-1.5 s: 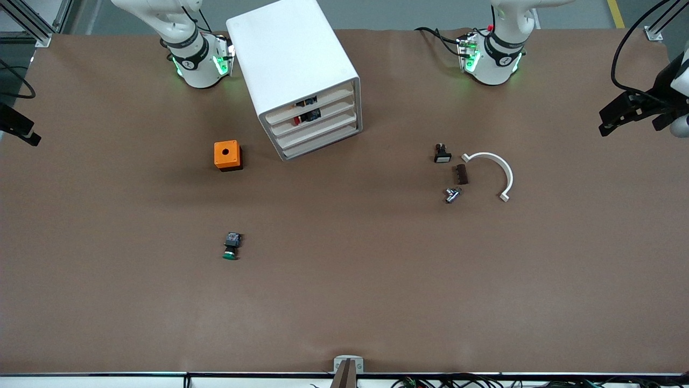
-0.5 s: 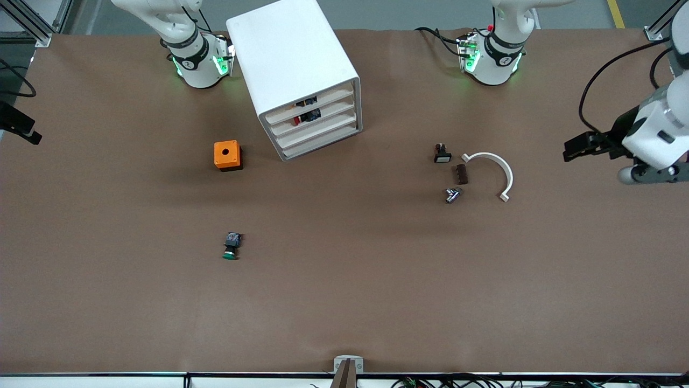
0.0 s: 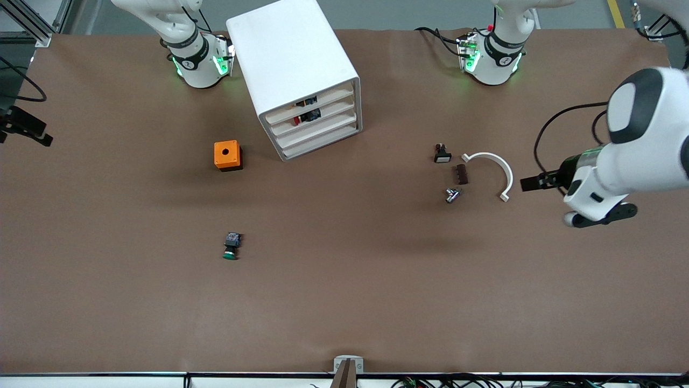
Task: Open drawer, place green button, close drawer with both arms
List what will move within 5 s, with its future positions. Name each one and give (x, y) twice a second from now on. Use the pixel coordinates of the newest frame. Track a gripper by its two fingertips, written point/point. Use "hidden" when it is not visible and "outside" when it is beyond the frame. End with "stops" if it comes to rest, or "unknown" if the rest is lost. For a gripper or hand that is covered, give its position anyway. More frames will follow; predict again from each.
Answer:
green push button: (231, 246) (231, 246) (231, 246) (231, 246) (231, 246) (231, 246) (230, 246) (226, 246) (220, 239) (219, 233) (238, 221)
white drawer: (307, 105) (307, 105) (307, 105) (307, 105) (307, 105) (307, 105) (307, 105) (307, 105) (307, 105) (317, 127) (326, 145)
robot's left gripper: (524, 184)/(559, 177) (475, 206)/(504, 188) (430, 210)/(449, 183) (391, 194)/(400, 167) (364, 181)/(363, 157) (344, 169)/(338, 150) (329, 154)/(324, 141) (326, 144)/(321, 131) (318, 134)/(314, 126) (325, 153)/(324, 150) (342, 182)/(341, 174)
robot's right gripper: (7, 140)/(50, 143) (80, 174)/(117, 177) (139, 199)/(171, 203) (193, 215)/(221, 220) (212, 227)/(238, 235) (216, 234)/(240, 241) (222, 236)/(237, 242) (225, 237)/(235, 242) (220, 226)/(231, 232) (219, 219)/(229, 227) (239, 208)/(248, 217)

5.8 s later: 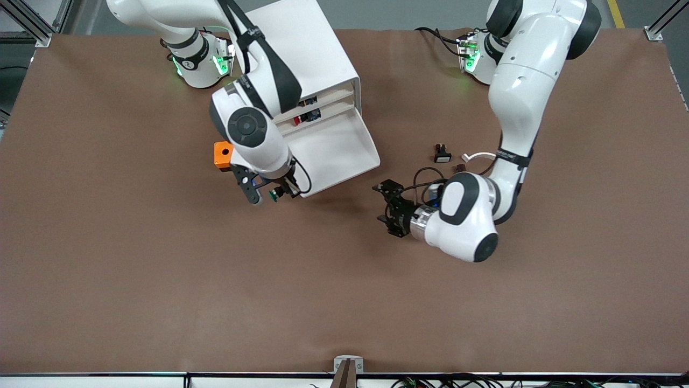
green push button: (281, 190) (297, 183) (313, 177) (329, 170) (329, 170) (329, 169) (329, 169) (329, 168) hidden hidden hidden
white drawer: (327, 148) (327, 148) (327, 148) (327, 148) (327, 148) (327, 148) (327, 147) (326, 146) (320, 132) (310, 111) (307, 105)
robot's left gripper: (376, 214)/(372, 187) (419, 238)/(417, 205) (449, 245)/(453, 210) (449, 248)/(463, 218) (442, 244)/(464, 221) (392, 239)/(418, 222) (353, 210)/(377, 193) (335, 191)/(359, 176) (322, 175)/(347, 164) (308, 153)/(334, 144) (306, 147)/(331, 138)
robot's right gripper: (287, 177)/(294, 189) (318, 161)/(324, 172) (334, 161)/(338, 173) (337, 157)/(344, 177) (290, 174)/(310, 199) (199, 207)/(224, 228) (112, 218)/(141, 233) (73, 197)/(108, 206) (48, 159)/(86, 167) (43, 150)/(84, 158) (44, 147)/(85, 154)

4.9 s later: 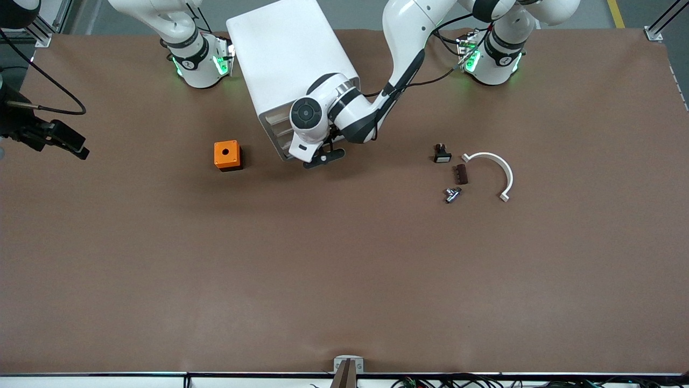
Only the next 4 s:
robot's left gripper: (305, 145)/(330, 137) (326, 181)/(351, 168) (400, 220)/(426, 200) (496, 239)/(522, 213) (572, 208)/(604, 186) (611, 166)/(656, 154) (603, 136)/(648, 126) (598, 129)/(643, 120) (573, 124)/(618, 118)

